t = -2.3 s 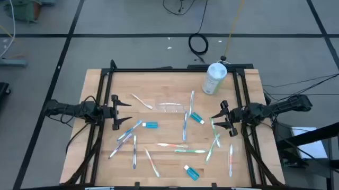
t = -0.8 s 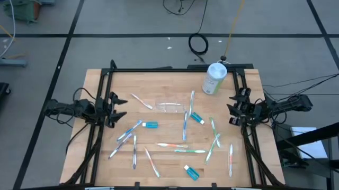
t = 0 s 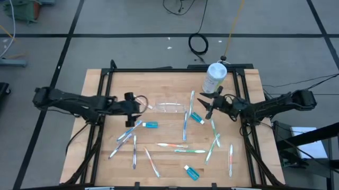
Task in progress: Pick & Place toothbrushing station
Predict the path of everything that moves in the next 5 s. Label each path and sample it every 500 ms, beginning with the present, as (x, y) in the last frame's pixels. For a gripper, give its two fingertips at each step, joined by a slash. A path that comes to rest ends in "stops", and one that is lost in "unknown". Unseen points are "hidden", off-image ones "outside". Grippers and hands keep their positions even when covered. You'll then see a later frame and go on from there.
pink and white toothbrush: (142, 101) hidden hidden hidden (143, 101) (142, 99) (141, 95) (148, 94) (157, 94) (161, 95) (161, 96)
robot's left gripper: (141, 104)/(141, 114) (145, 101)/(144, 110) (145, 102)/(144, 110) (146, 103)/(145, 107) (144, 106)/(144, 106) (142, 104)/(142, 104) (145, 96)/(145, 96) (155, 89)/(155, 90) (162, 91)/(162, 91) (164, 94)/(164, 94) (163, 94)/(163, 95)

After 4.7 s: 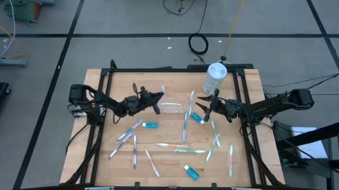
robot's left gripper: (163, 93)/(164, 94) (163, 94)/(164, 95) (165, 95)/(167, 98) (163, 92)/(166, 97) (157, 93)/(161, 99) (158, 111)/(157, 117) (150, 117)/(150, 123) (144, 122)/(144, 128) stops

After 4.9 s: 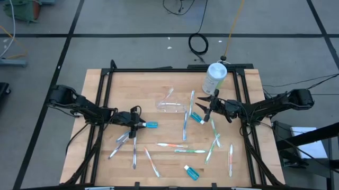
small teal mouthwash bottle: (150, 125) (151, 123) (156, 121) (162, 112) (166, 106) hidden hidden hidden hidden hidden (169, 100)
robot's left gripper: (145, 123)/(145, 127) (147, 122)/(147, 125) (152, 118)/(151, 122) (158, 108)/(157, 112) (163, 99)/(160, 101) (168, 101)/(164, 101) (167, 99)/(164, 98) (168, 98)/(164, 96) (169, 96)/(165, 95) (170, 96)/(164, 94) (174, 90)/(169, 91)

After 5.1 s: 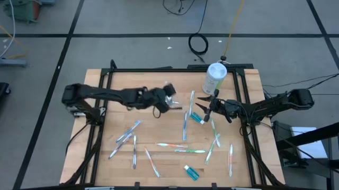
orange and white toothbrush: (231, 160) (231, 160) (231, 160) (231, 160) (231, 160) (231, 160) (231, 160) (231, 160) (230, 159) (230, 157) (224, 151)
robot's left gripper: (173, 88)/(169, 90) (148, 75)/(149, 83) (125, 88)/(127, 94) (131, 93)/(134, 98) (138, 103)/(139, 109) stops
robot's right gripper: (195, 103)/(197, 98) (195, 103)/(197, 98) (195, 103)/(197, 98) (193, 103)/(195, 98) (193, 111)/(194, 106) (216, 133)/(218, 130) (228, 156)/(233, 156) (231, 168)/(236, 167) (229, 166)/(234, 165) (231, 163)/(231, 163) (232, 161)/(232, 161)

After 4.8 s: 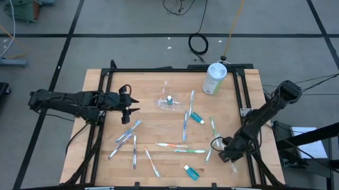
orange and white toothbrush: (229, 156) (217, 144) (206, 111) (193, 103) (183, 97) (179, 102) (179, 103) (179, 103) (179, 103) (179, 103) (167, 101)
robot's left gripper: (139, 102)/(140, 108) (139, 102)/(140, 108) (141, 101)/(141, 107) (148, 105)/(148, 112) (163, 104)/(163, 111) (167, 106)/(166, 112) (170, 112)/(169, 114) (175, 111)/(174, 110) (175, 112)/(175, 112) (175, 113)/(175, 112) (172, 112)/(172, 113)
robot's right gripper: (233, 163)/(233, 163) (218, 149)/(218, 149) (201, 118)/(201, 118) (184, 109)/(184, 109) (179, 101)/(179, 101) (176, 107)/(176, 107) (176, 109)/(176, 109) (176, 109)/(176, 109) (176, 109)/(176, 109) (176, 110)/(176, 109) (177, 113)/(177, 108)

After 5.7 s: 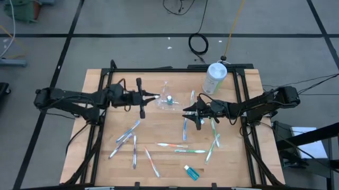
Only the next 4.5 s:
orange and white toothbrush: (151, 98) (169, 95) (178, 96) stops
robot's left gripper: (160, 96)/(160, 96) (177, 94)/(177, 94) (182, 94)/(182, 95) (178, 92)/(179, 94) (177, 88)/(178, 94) (160, 91)/(162, 99) (132, 106)/(134, 113) (129, 117)/(132, 124) (132, 123)/(135, 129) (133, 123)/(134, 127)

